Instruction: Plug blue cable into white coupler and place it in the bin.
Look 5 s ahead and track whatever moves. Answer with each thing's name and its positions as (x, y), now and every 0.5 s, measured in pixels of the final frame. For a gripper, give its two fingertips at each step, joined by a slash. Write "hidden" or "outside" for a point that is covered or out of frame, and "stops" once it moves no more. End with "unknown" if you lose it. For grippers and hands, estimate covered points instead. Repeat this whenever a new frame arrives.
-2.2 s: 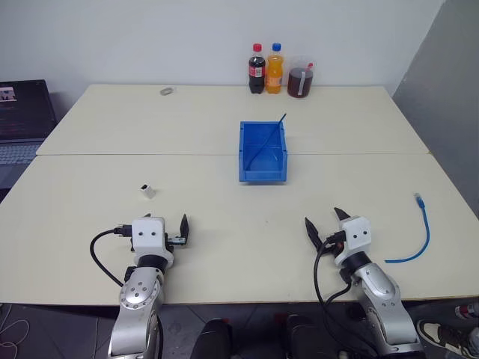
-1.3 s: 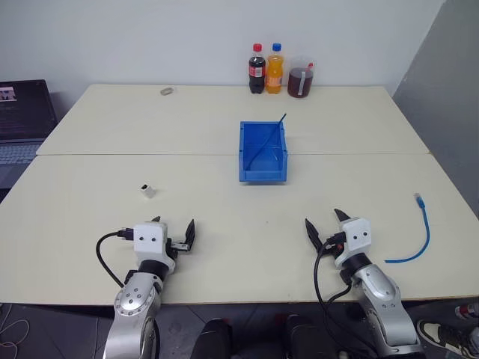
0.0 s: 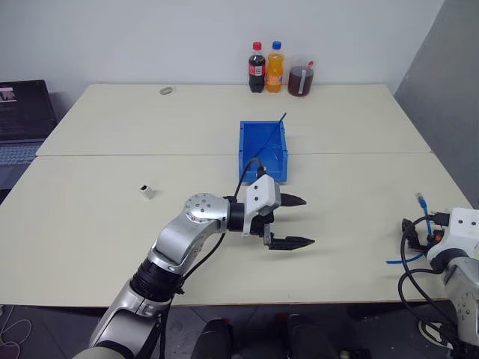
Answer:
blue ethernet cable: (424, 236) (424, 236) (419, 232) (344, 233) (289, 239) (284, 241) (284, 241) (287, 241) (291, 235) (308, 203) (322, 186)
left gripper: (306, 203)/(315, 241) (308, 213)/(314, 251) (294, 214)/(299, 250) (241, 225)/(253, 255) (201, 228)/(216, 256) (206, 220)/(218, 247) (225, 215)/(234, 241) (237, 224)/(242, 241) (242, 230)/(244, 235) (253, 211)/(255, 216) (260, 201)/(262, 206)
right gripper: (404, 221)/(435, 213) (417, 214)/(433, 209) (403, 206)/(407, 202) (313, 213)/(316, 208) (252, 230)/(254, 219) (259, 246)/(259, 222) (273, 255)/(275, 220) (275, 247)/(281, 213) (277, 243)/(285, 209) (274, 237)/(286, 209) (262, 218)/(276, 201)

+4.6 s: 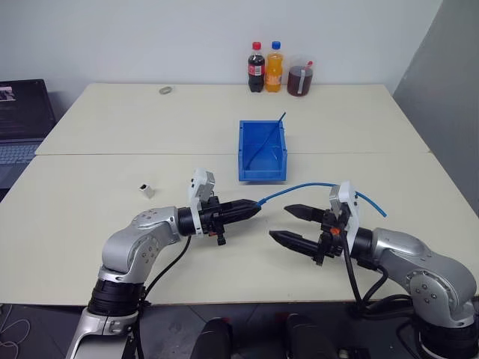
blue ethernet cable: (318, 189) (323, 184) (325, 182) (326, 182) (326, 183) (327, 183) (324, 185) (322, 186) (323, 186) (326, 186) (331, 186)
left gripper: (258, 203)/(261, 208) (260, 200)/(262, 206) (262, 200)/(263, 206) (262, 201)/(264, 207) (240, 208)/(250, 217) (213, 216)/(232, 228) (165, 213)/(196, 218) (142, 201)/(175, 200) (135, 195)/(169, 189) (134, 195)/(166, 185) (133, 198)/(162, 184)
right gripper: (269, 233)/(284, 208) (259, 212)/(274, 199) (256, 203)/(266, 196) (258, 200)/(261, 196) (260, 202)/(263, 197) (262, 203)/(266, 199) (261, 207)/(265, 203) (260, 211)/(264, 206) (262, 213)/(265, 208) (264, 214)/(267, 208) (268, 215)/(271, 210)

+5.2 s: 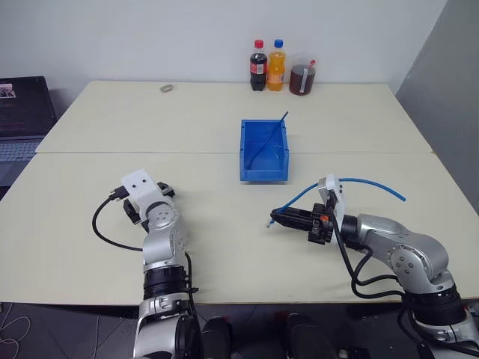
blue ethernet cable: (333, 186) (333, 186) (334, 185) (335, 185) (338, 190) (336, 194) (304, 196) (288, 197) (284, 200) (281, 203) (280, 201)
white coupler: hidden hidden hidden hidden (213, 201) (229, 229) (236, 234) stops
left gripper: (133, 199)/(161, 184) (135, 198)/(161, 183) (143, 194)/(153, 189) (144, 194)/(154, 190) (201, 196)/(208, 204) (232, 224)/(235, 236) (238, 229)/(241, 243) (239, 229)/(242, 243) (239, 230)/(242, 244) stops
right gripper: (270, 215)/(273, 210) (271, 215)/(274, 210) (272, 215)/(275, 209) (273, 214)/(276, 209) (274, 218)/(278, 213) (272, 224)/(275, 218) (247, 225)/(249, 219) (237, 226)/(238, 220) (236, 230)/(237, 223) (234, 232)/(236, 226) (235, 234)/(237, 228)

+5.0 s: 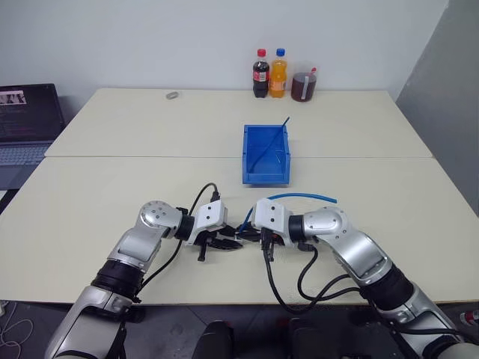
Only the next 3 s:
blue ethernet cable: (280, 201) (271, 200) (269, 203) (270, 204) (283, 205) (294, 170) (308, 113)
white coupler: (237, 238) (236, 241) (235, 244) (235, 245) (236, 245) (243, 209) (254, 152)
left gripper: (240, 233)/(243, 246) (239, 235)/(242, 249) (238, 238)/(241, 251) (238, 239)/(241, 253) (239, 236)/(243, 260) (234, 212)/(240, 240) (220, 176)/(233, 204)
right gripper: (235, 234)/(237, 228) (233, 237)/(234, 231) (232, 240)/(234, 234) (233, 242)/(234, 236) (237, 240)/(239, 234) (245, 203)/(247, 197) (257, 144)/(260, 138)

